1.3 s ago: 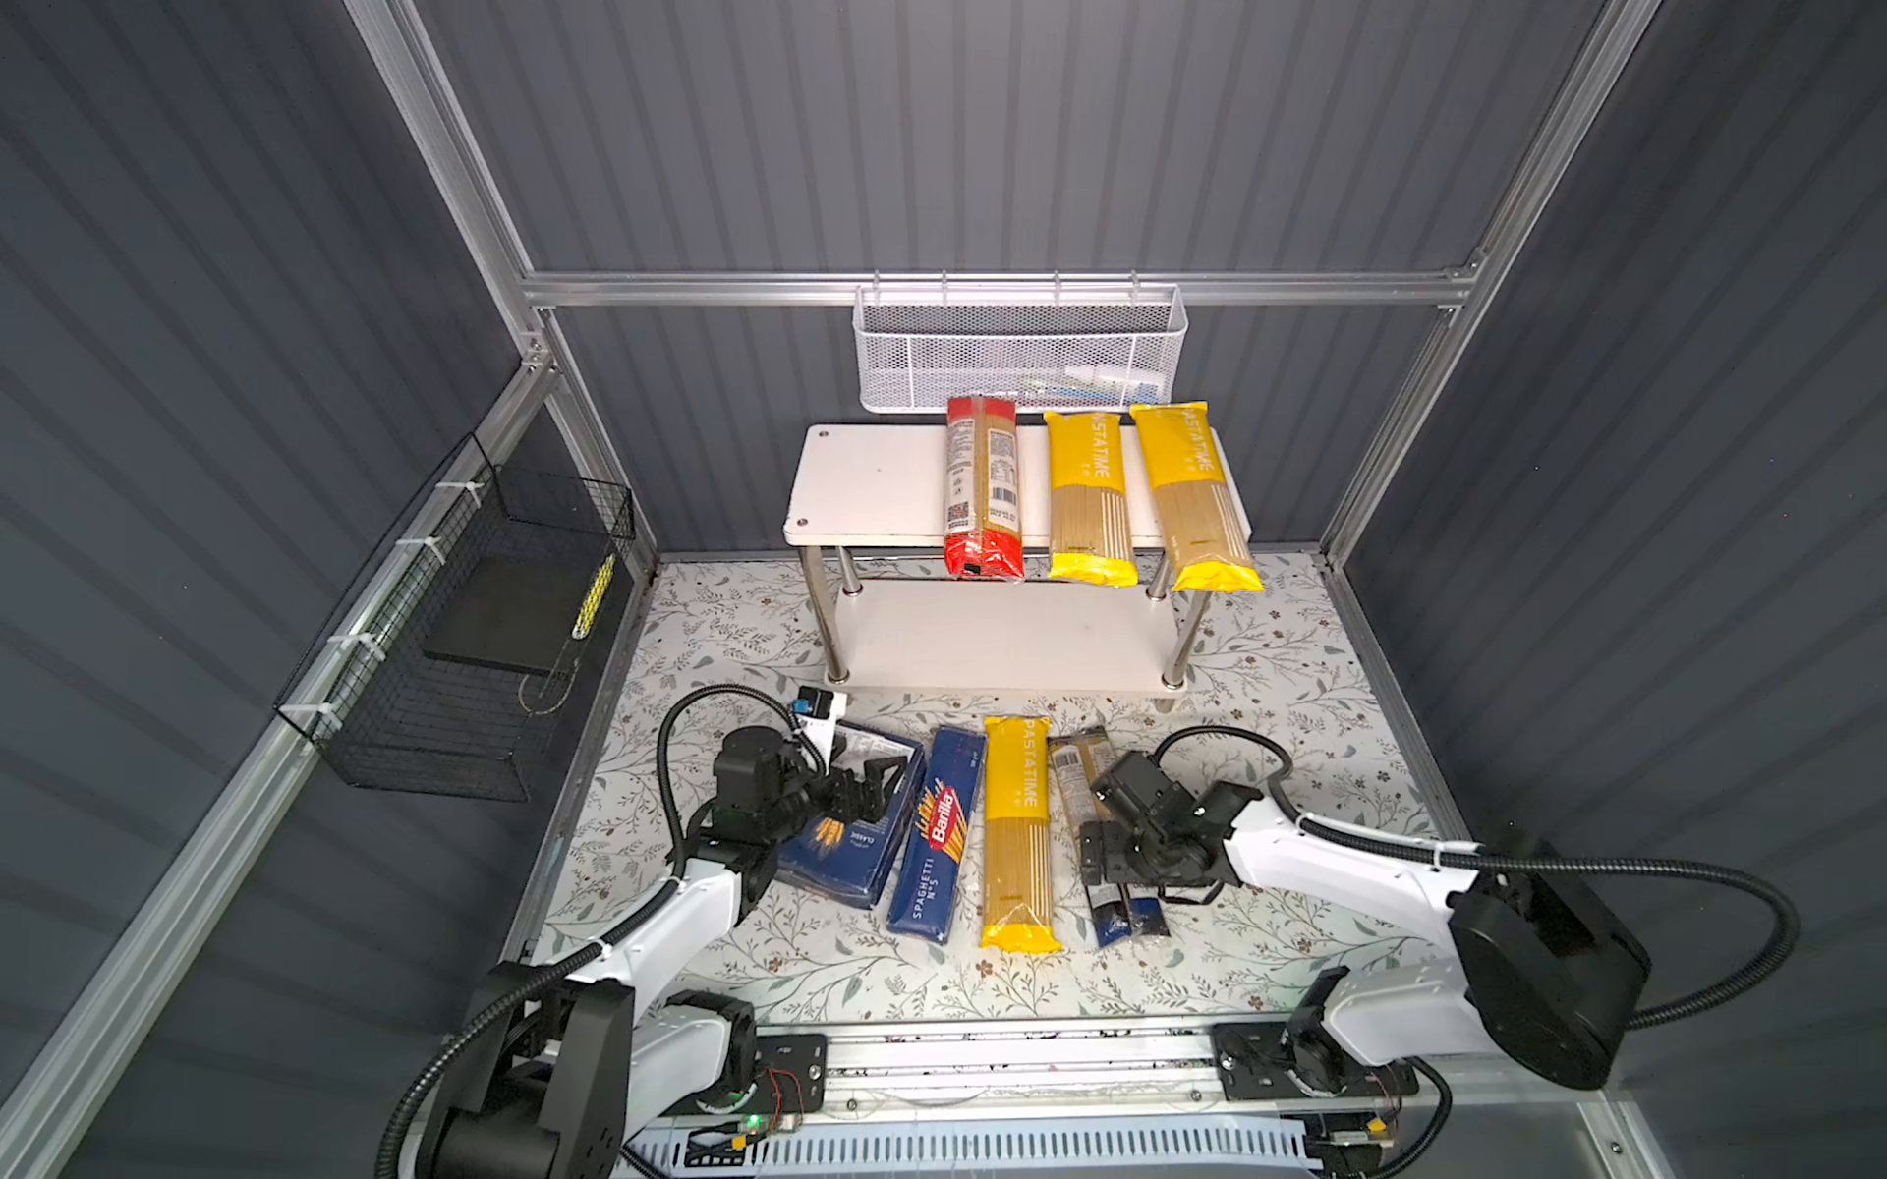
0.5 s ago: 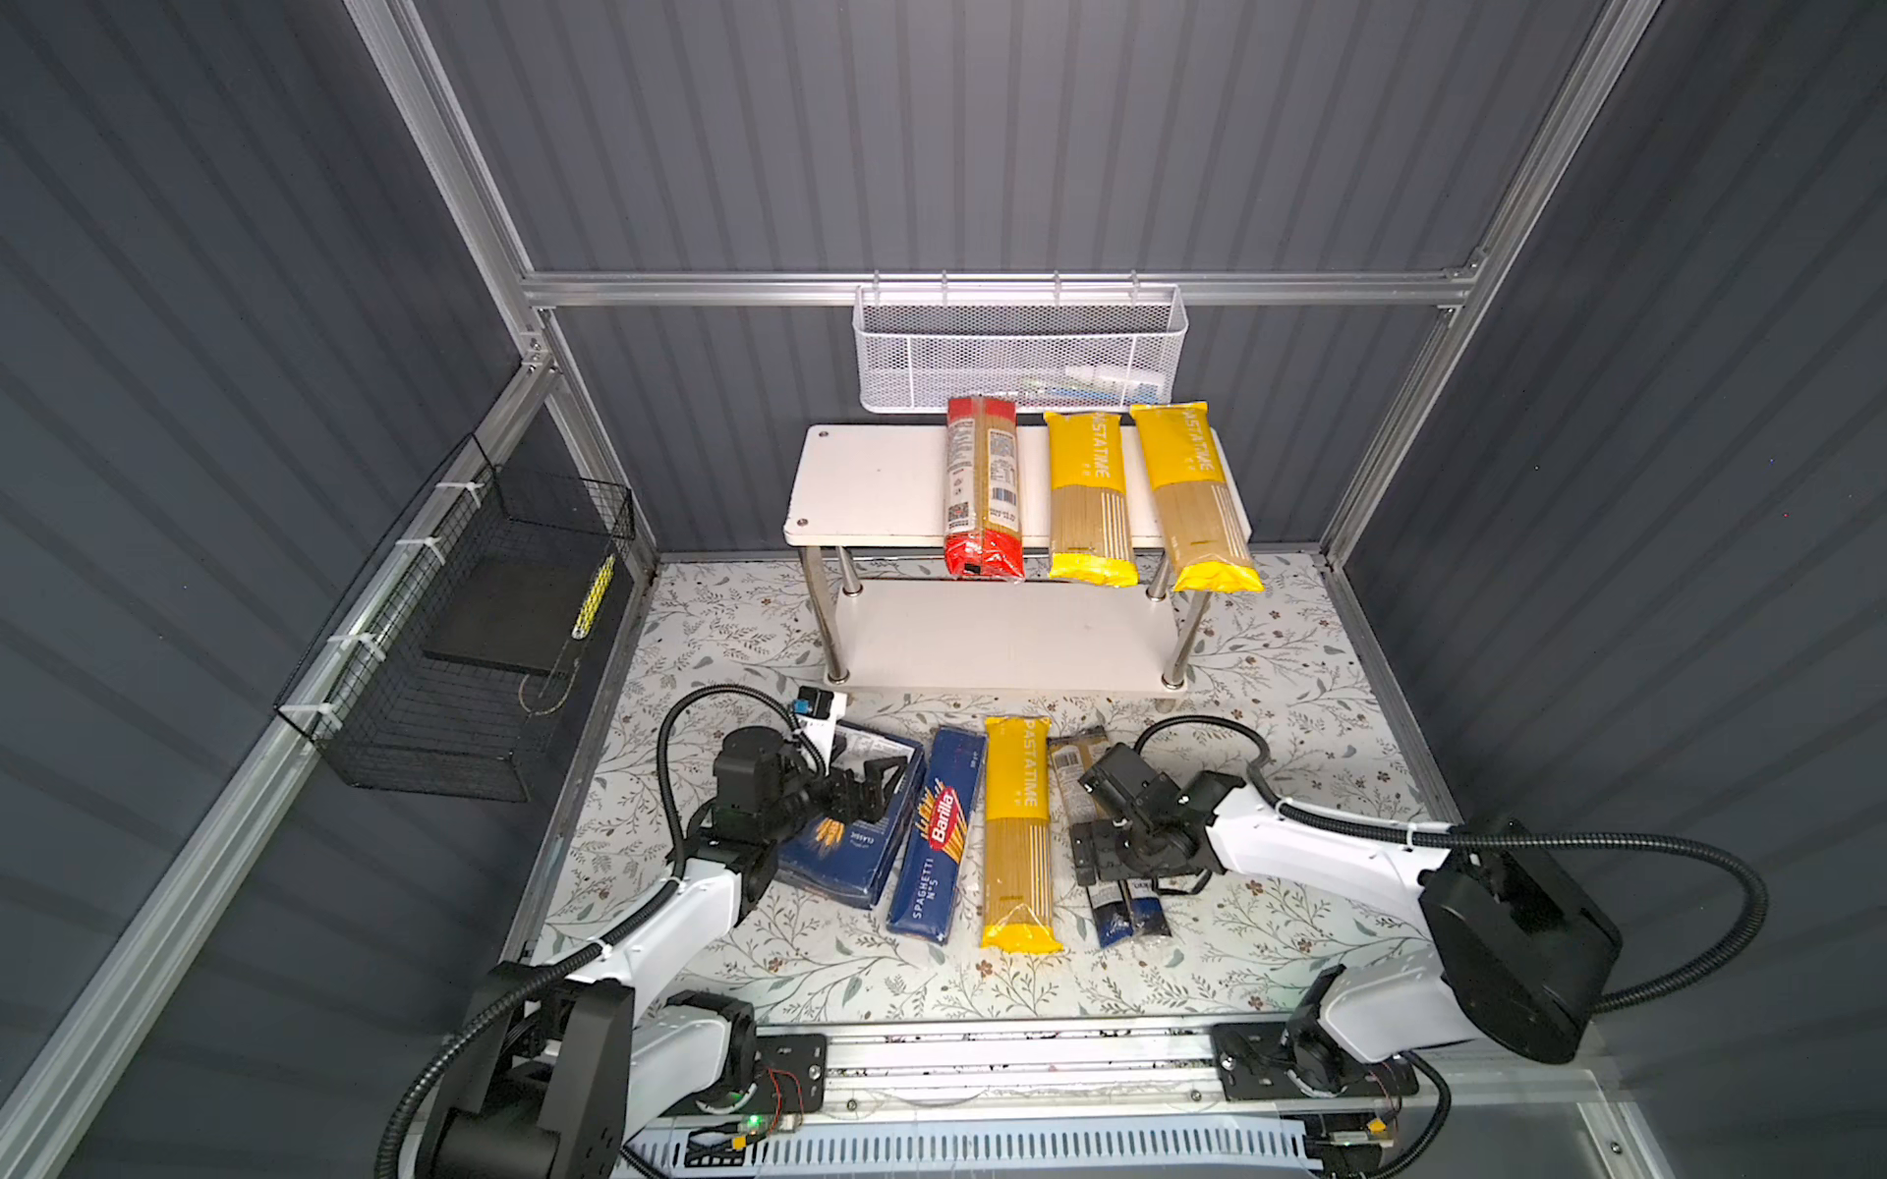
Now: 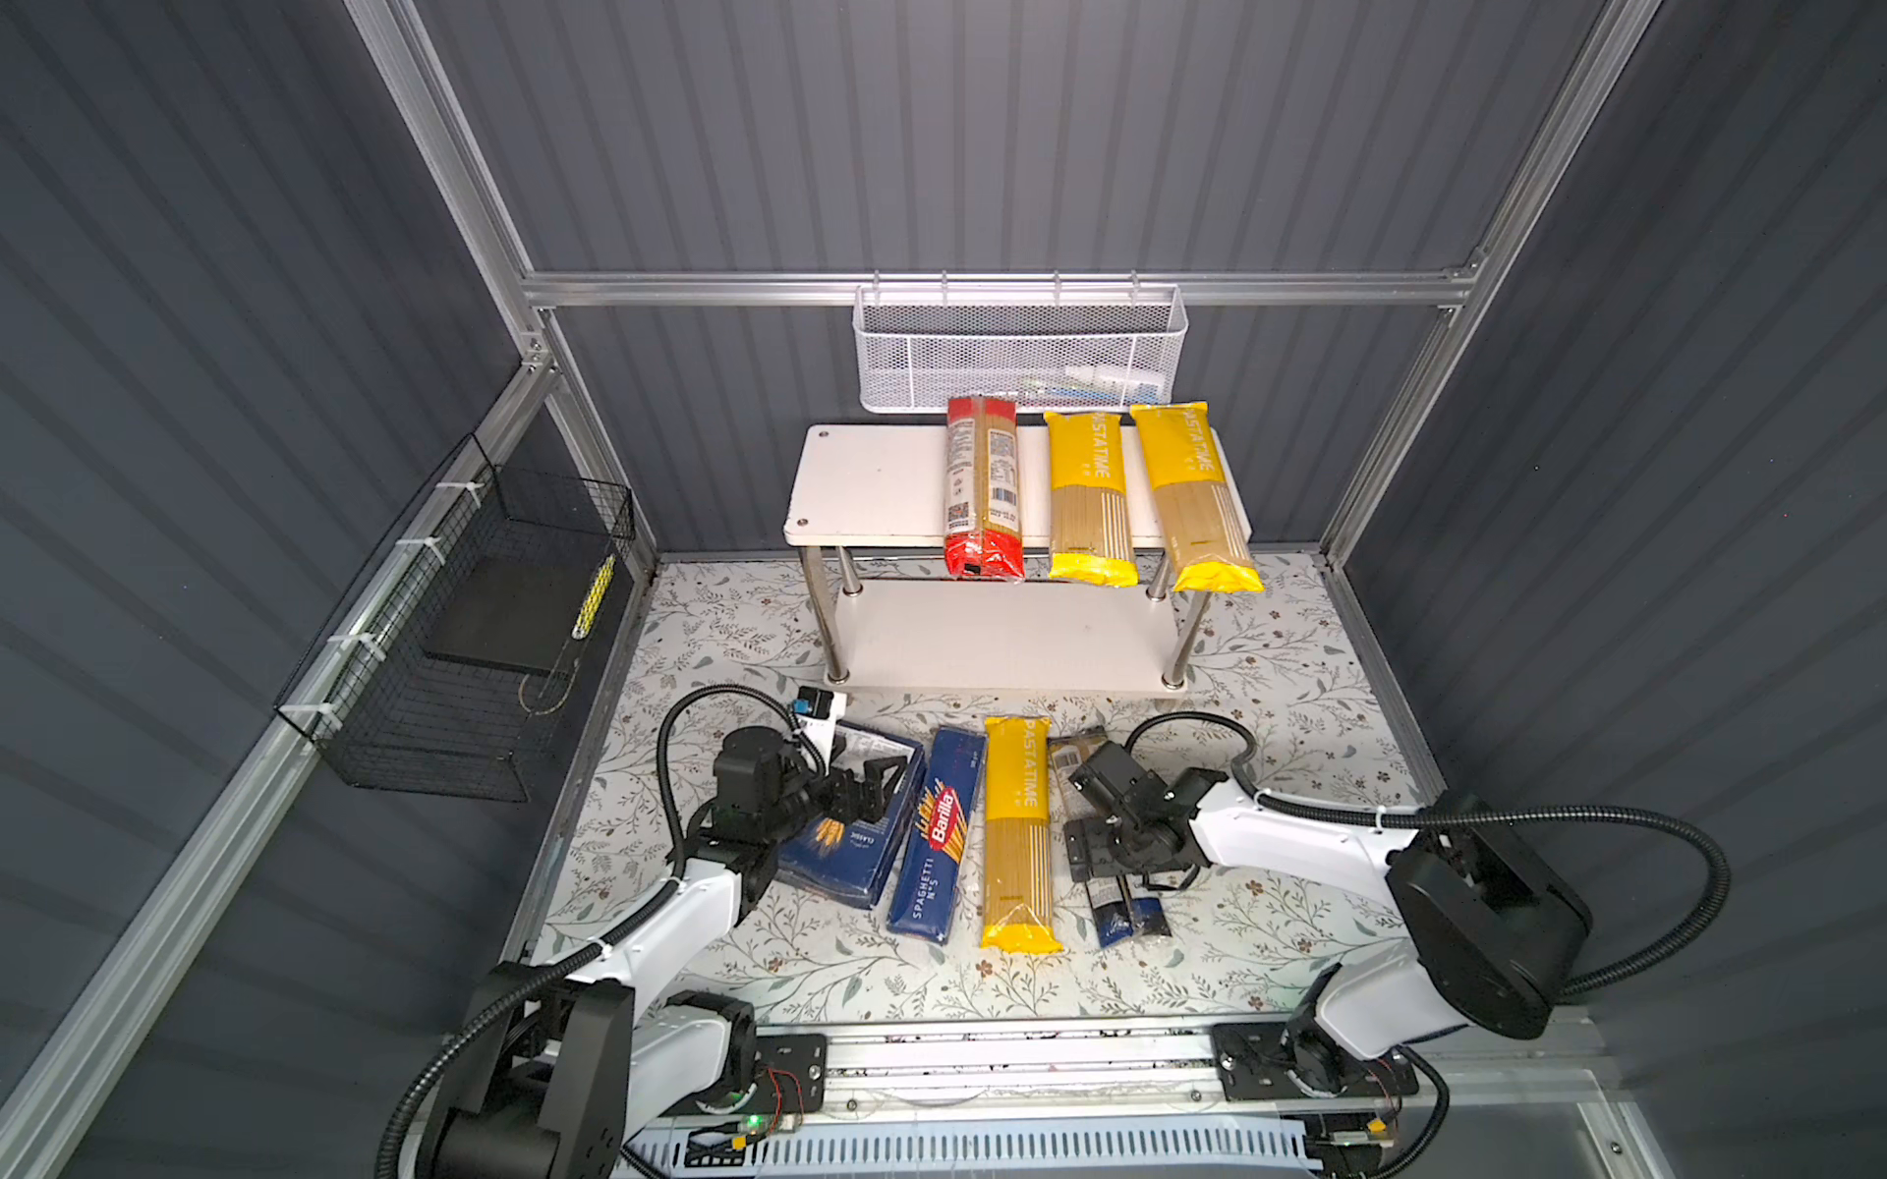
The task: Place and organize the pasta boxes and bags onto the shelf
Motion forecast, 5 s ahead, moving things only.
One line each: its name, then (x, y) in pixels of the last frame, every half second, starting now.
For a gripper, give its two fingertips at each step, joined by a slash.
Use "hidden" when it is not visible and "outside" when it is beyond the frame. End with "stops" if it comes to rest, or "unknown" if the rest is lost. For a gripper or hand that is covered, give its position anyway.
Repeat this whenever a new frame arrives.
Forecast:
clear and blue spaghetti bag: (1106, 834) (1108, 835) (1110, 836) (1112, 837) (1097, 830) (1070, 811) (1013, 765) (959, 722) (916, 676) (877, 624) (843, 563)
robot's right gripper: (1076, 858)/(1146, 851) (1083, 854)/(1137, 850) (1093, 852)/(1134, 850) (1101, 855)/(1130, 854) (1100, 835)/(1123, 835) (1067, 823)/(1087, 819) (1014, 774)/(1034, 769) (958, 738)/(977, 731) (919, 695)/(937, 687) (871, 647)/(889, 640) (841, 587)/(861, 581)

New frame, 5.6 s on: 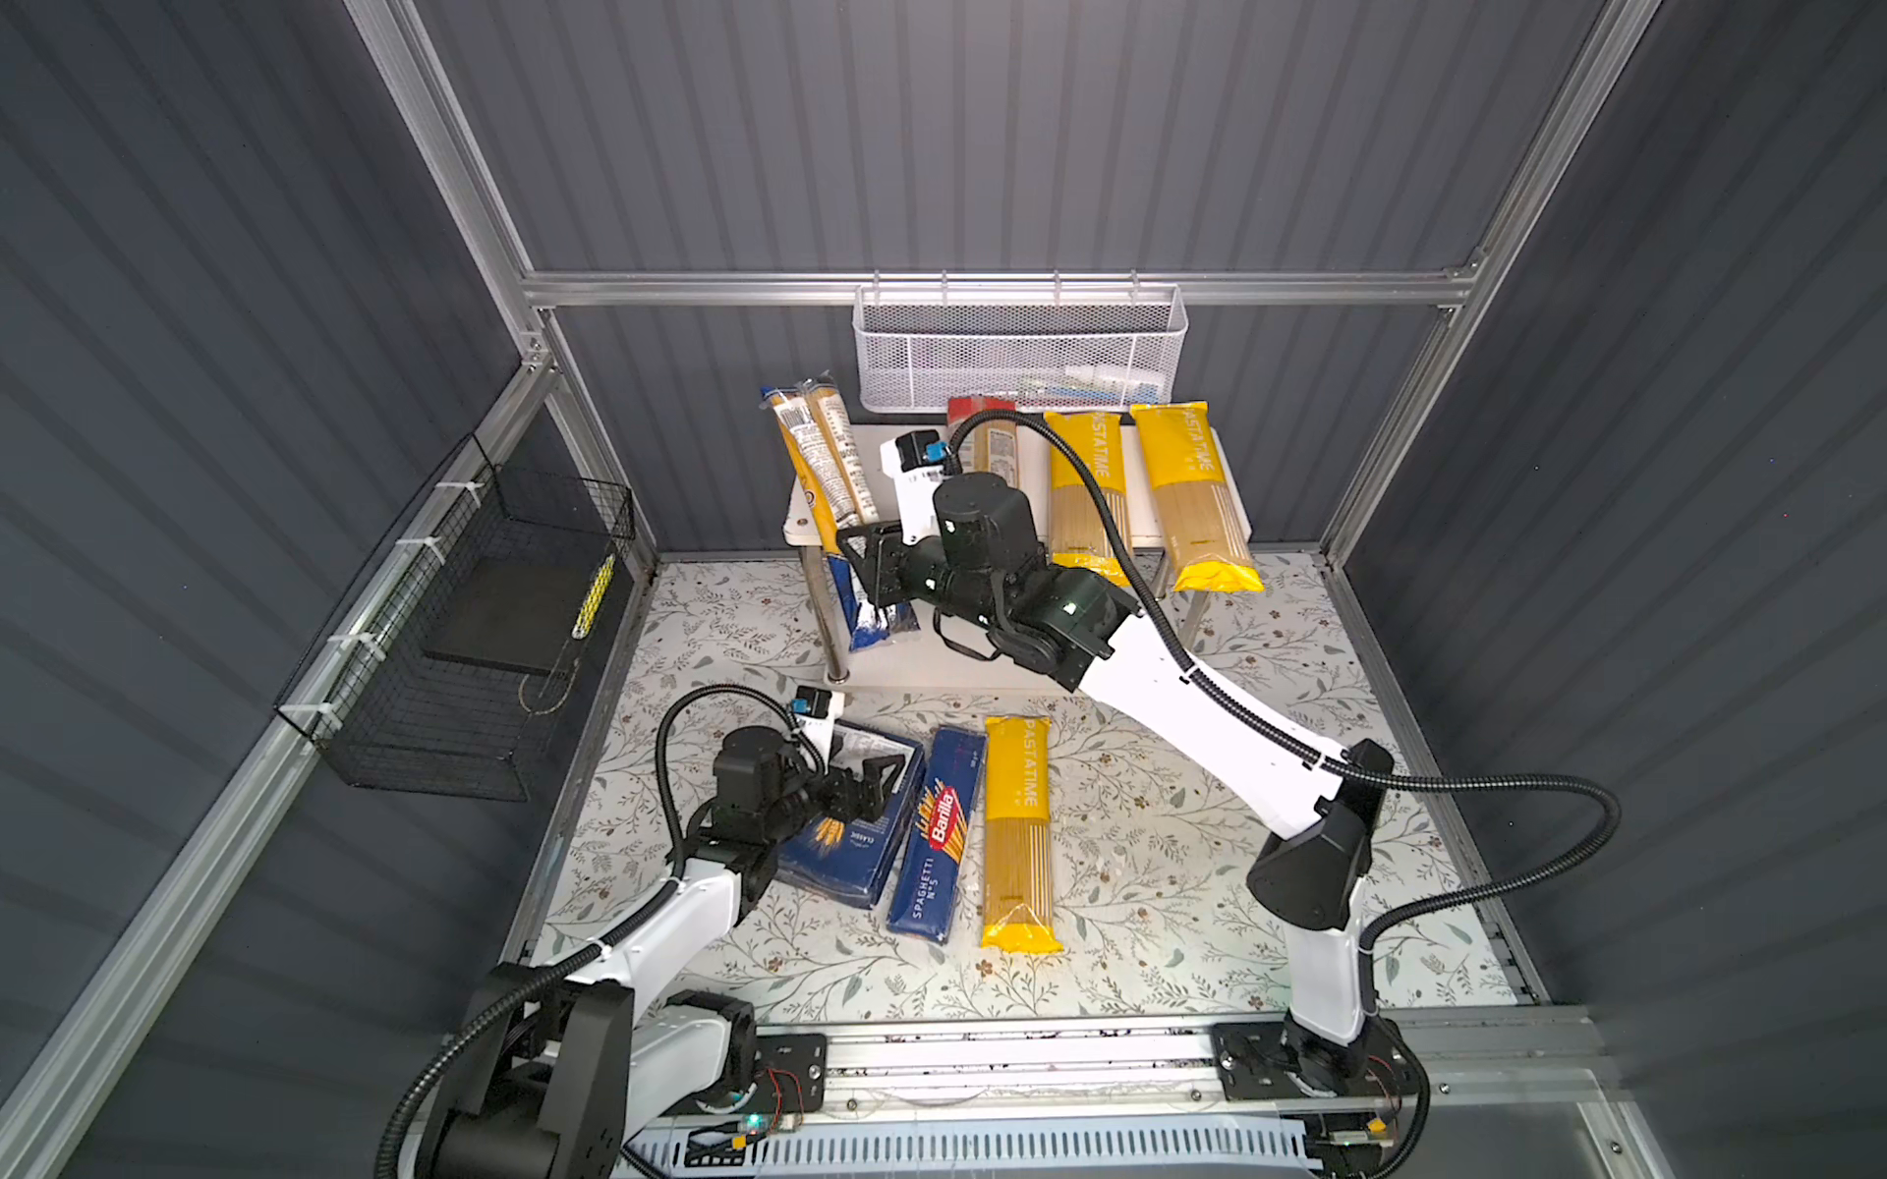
clear and blue spaghetti bag: (843, 513) (879, 489) stops
robot's right gripper: (837, 537)/(858, 533) (867, 512)/(889, 511) (877, 485)/(902, 486) (872, 450)/(912, 457) (856, 452)/(903, 452) (860, 537)/(907, 518) (850, 617)/(898, 592) (844, 600)/(897, 578) (834, 604)/(887, 582) (813, 594)/(866, 572) (791, 590)/(842, 569)

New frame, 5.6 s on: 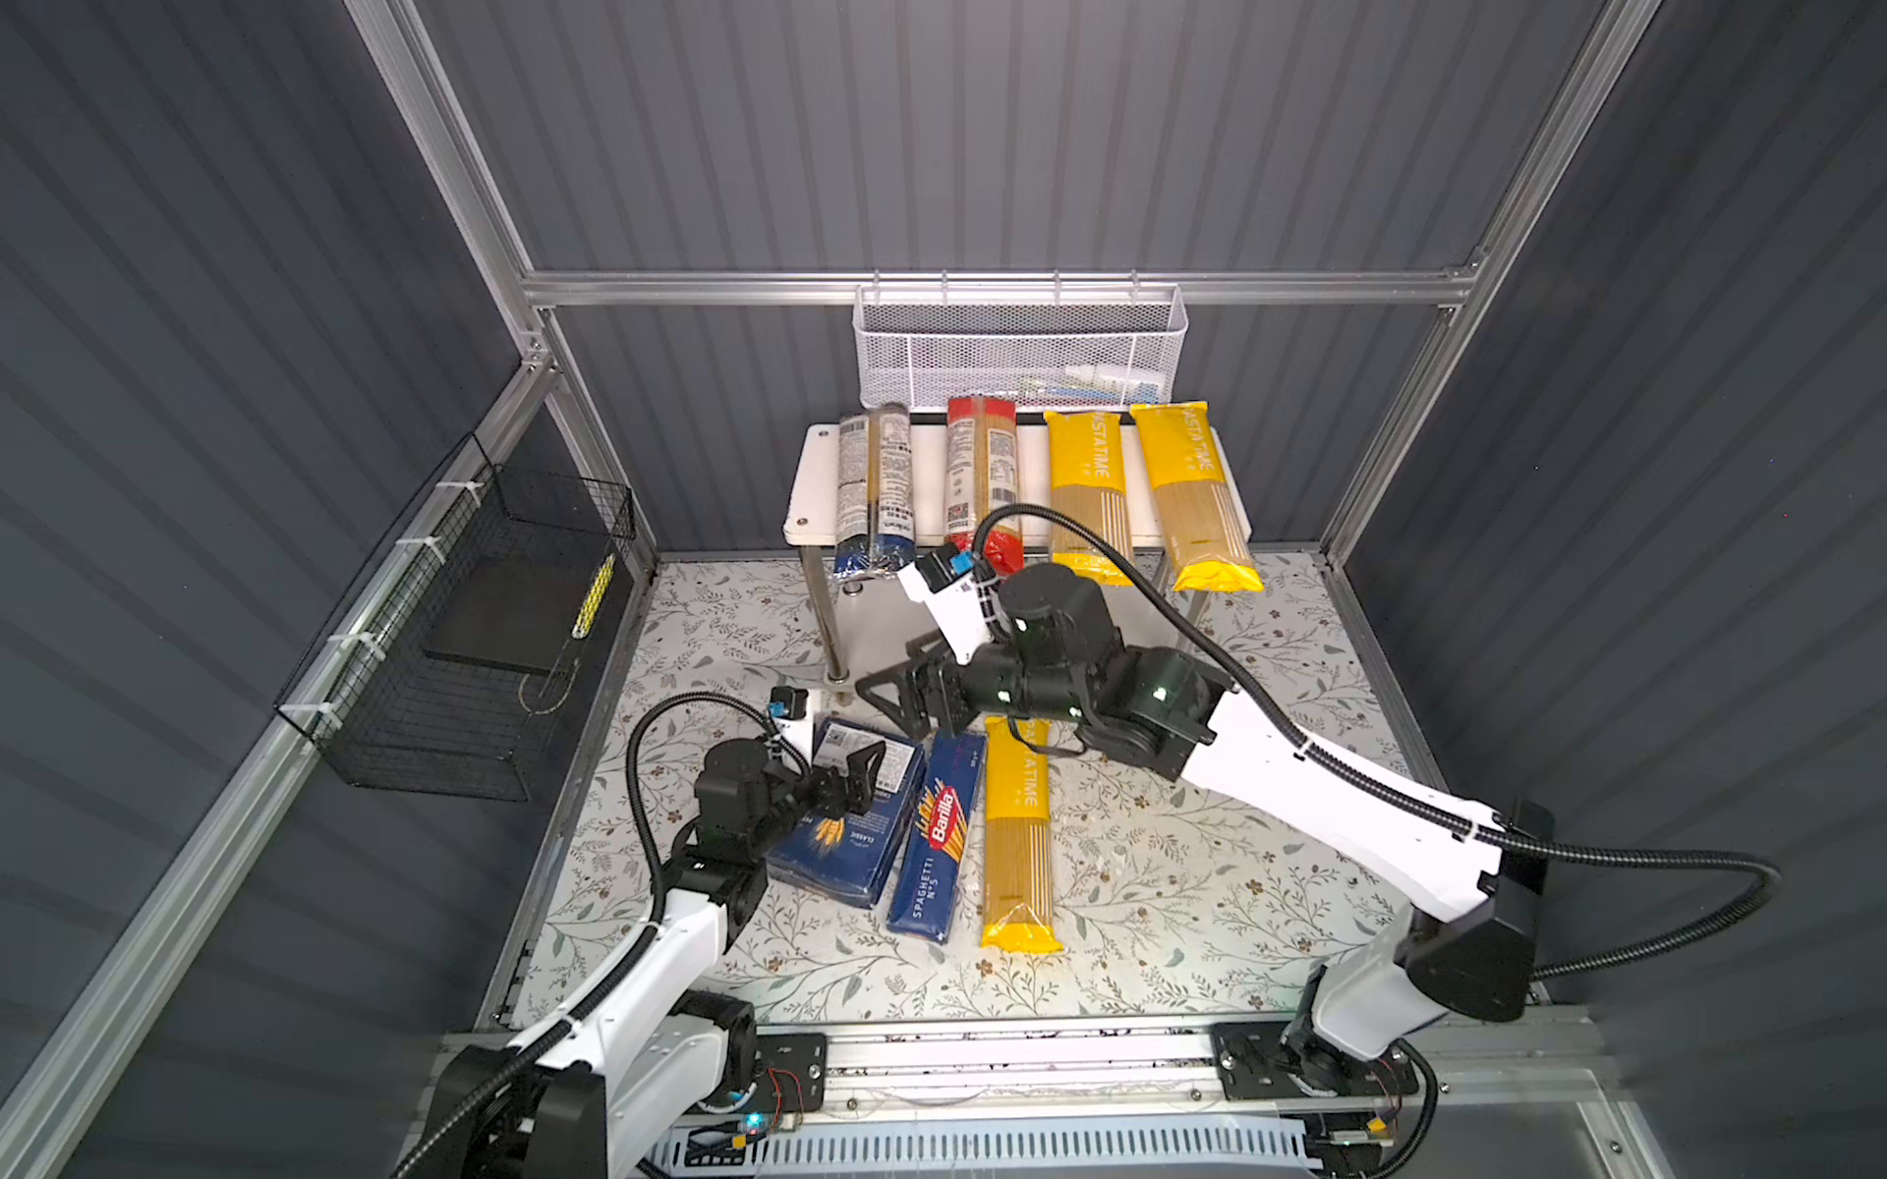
robot's right gripper: (857, 692)/(904, 656) (938, 774)/(992, 743) (1008, 820)/(1080, 812) (998, 839)/(1072, 832) (983, 847)/(1057, 841) (983, 855)/(1056, 848) (985, 859)/(1059, 853) (1005, 865)/(1078, 853) (1011, 862)/(1083, 844) (1007, 864)/(1077, 848) (1017, 860)/(1067, 851)

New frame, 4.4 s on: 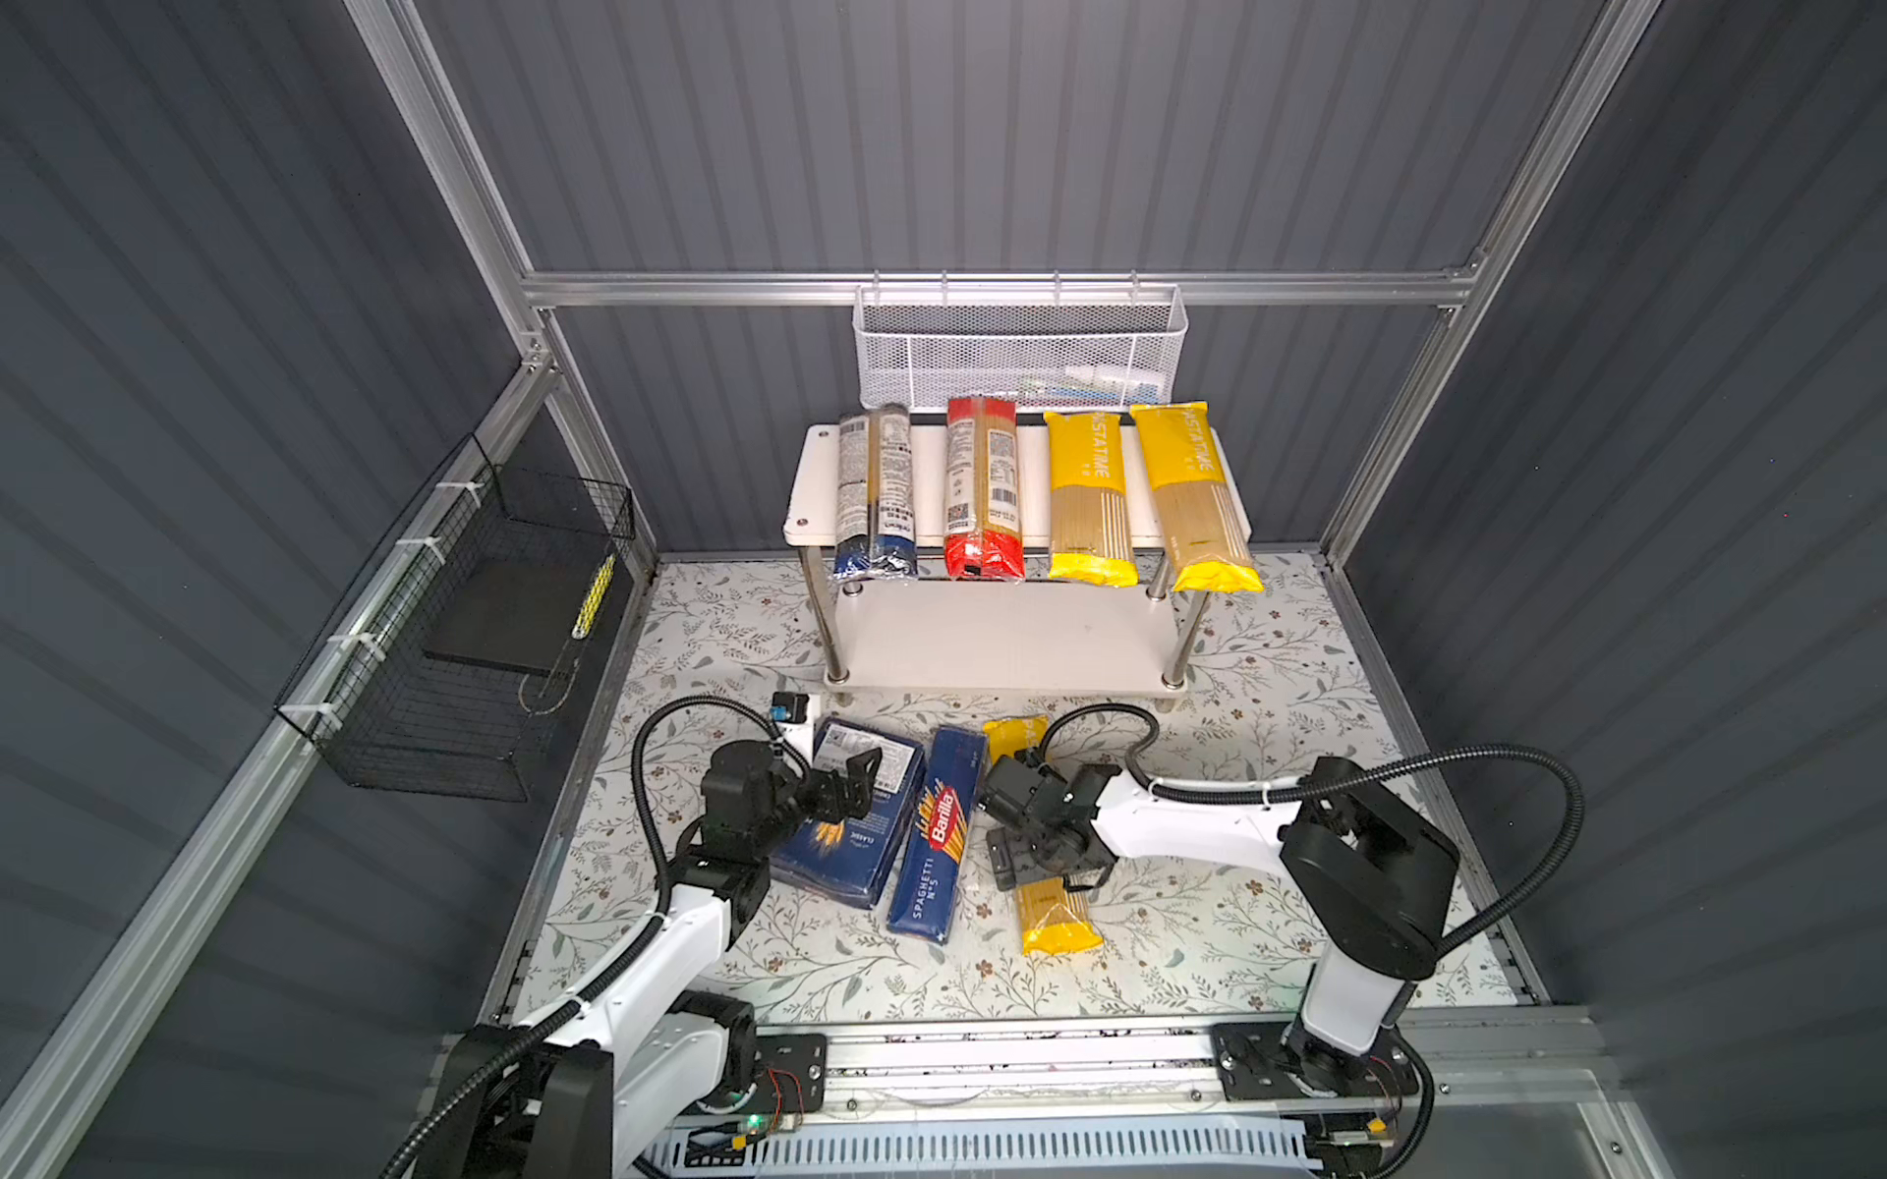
yellow spaghetti bag: (1038, 834) (1038, 834) (1040, 829) (1061, 807) (1087, 780) (1111, 751) (1130, 719) (1133, 711) (1127, 745) (1132, 828) (1132, 828)
robot's right gripper: (1007, 865)/(1078, 848) (1015, 861)/(1069, 851) (1028, 855)/(1061, 849) (1046, 849)/(1067, 846) (1065, 810)/(1085, 809) (1109, 774)/(1130, 774) (1127, 735)/(1148, 736) (1126, 709)/(1150, 711) (1112, 665)/(1141, 669) (1099, 765)/(1166, 769) (1104, 858)/(1181, 860)

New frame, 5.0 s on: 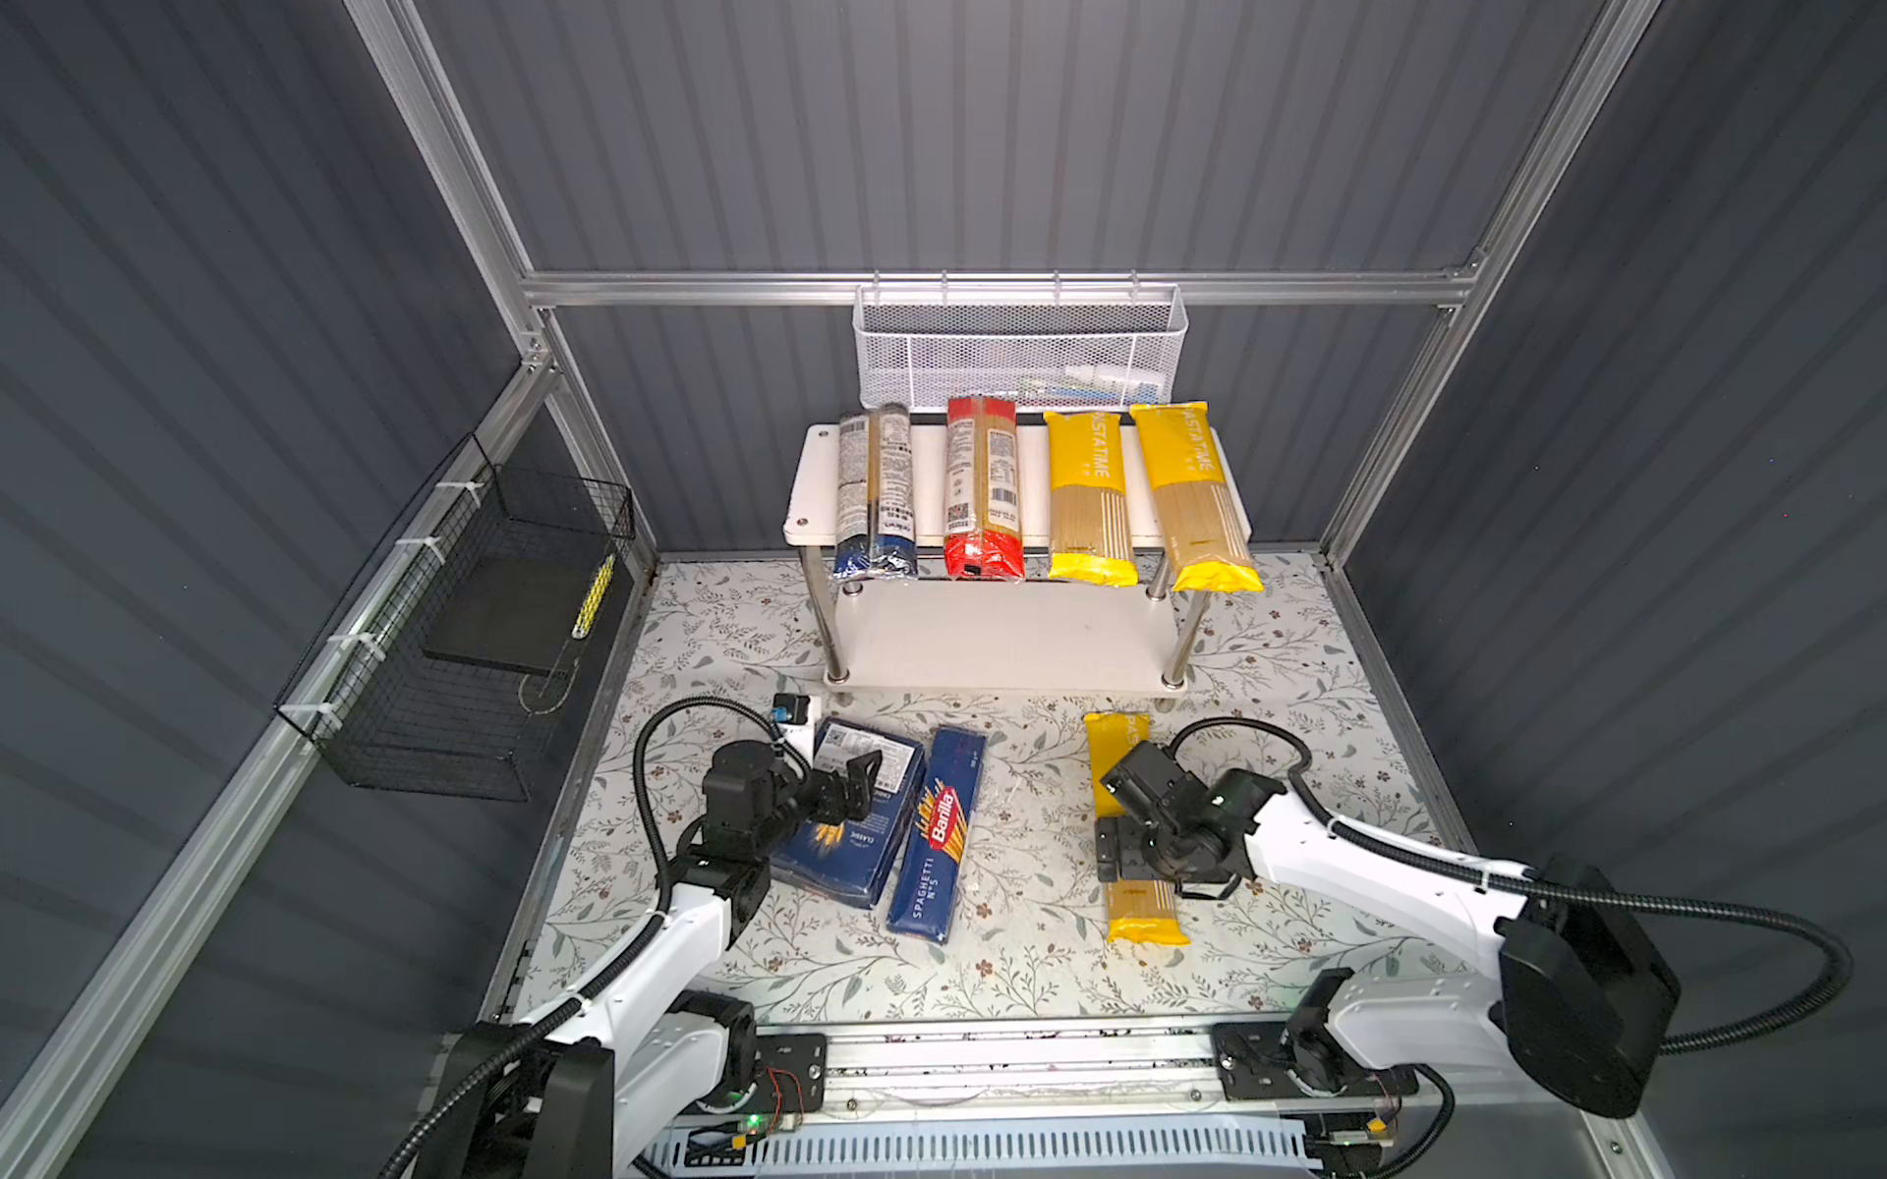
yellow spaghetti bag: (1132, 828) (1132, 828) (1132, 828) (1135, 825) (1138, 822) (1147, 809) (1151, 779) (1147, 722) (1135, 675) (1127, 660) (1122, 658)
robot's left gripper: (813, 743)/(879, 756) (835, 750)/(895, 767) (894, 747)/(947, 778) (913, 769)/(966, 802) stops
robot's right gripper: (1104, 858)/(1181, 860) (1099, 869)/(1175, 870) (1100, 853)/(1168, 855) (1110, 849)/(1161, 853) (1123, 845)/(1152, 849) (1138, 843)/(1159, 846) (1136, 804)/(1155, 805) (1133, 745)/(1152, 746) (1121, 699)/(1138, 701) (1113, 680)/(1133, 683) (1099, 648)/(1144, 659)

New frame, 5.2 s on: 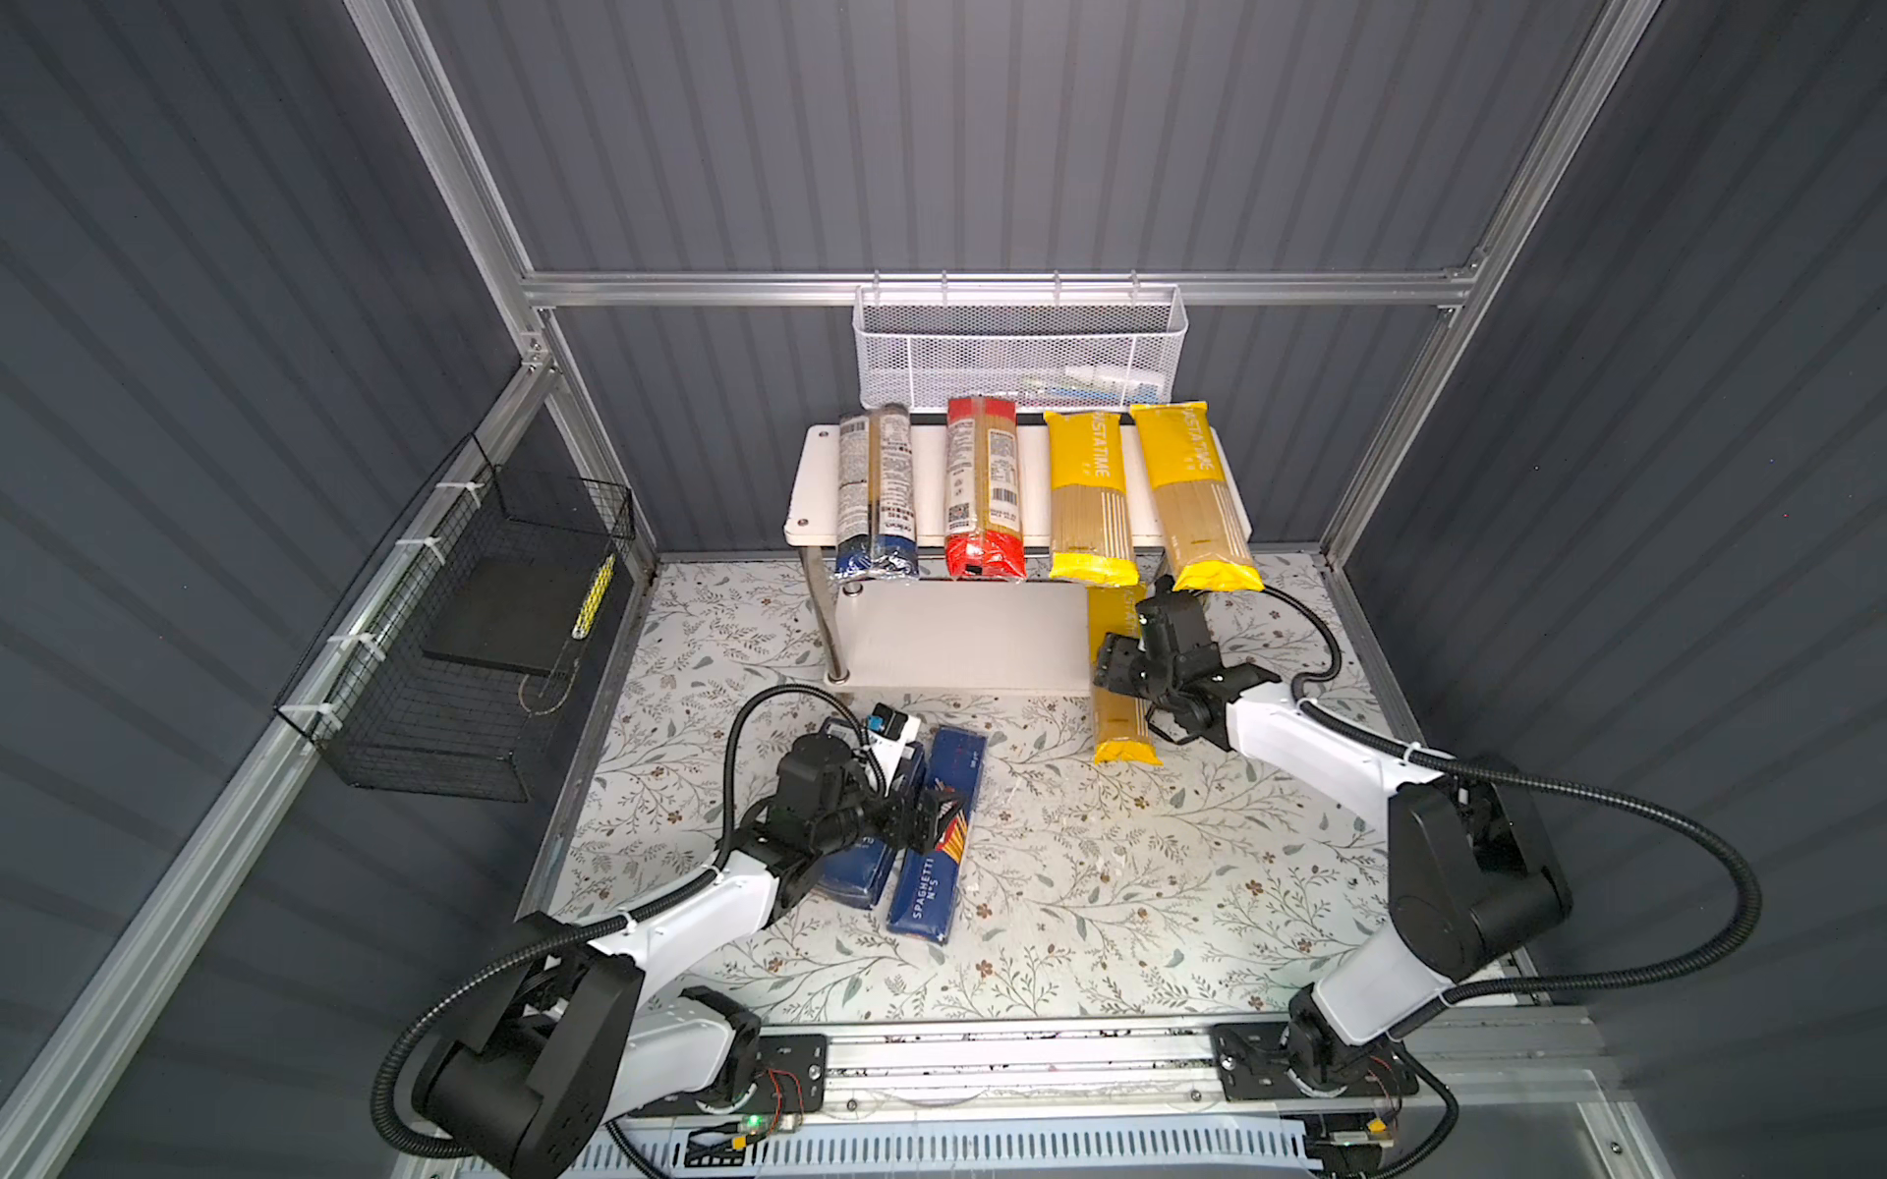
yellow spaghetti bag: (1121, 660) (1121, 660) (1121, 656) (1119, 650) (1117, 641) stops
robot's left gripper: (911, 765)/(964, 798) (908, 764)/(962, 797) (908, 764)/(962, 797) (908, 764)/(962, 797) (908, 764)/(962, 797) (908, 764)/(962, 797) (902, 760)/(958, 792) (889, 750)/(949, 781) (827, 741)/(899, 758) (811, 752)/(885, 765) (818, 757)/(891, 771)
robot's right gripper: (1099, 653)/(1148, 664) (1103, 716)/(1154, 725) (1081, 769)/(1131, 776) (1067, 767)/(1117, 774) (1062, 755)/(1113, 763) (1068, 723)/(1119, 732) (1067, 708)/(1120, 718) (1002, 778)/(1069, 773) (939, 825)/(1011, 819) (913, 848)/(985, 843) (925, 851)/(997, 852)

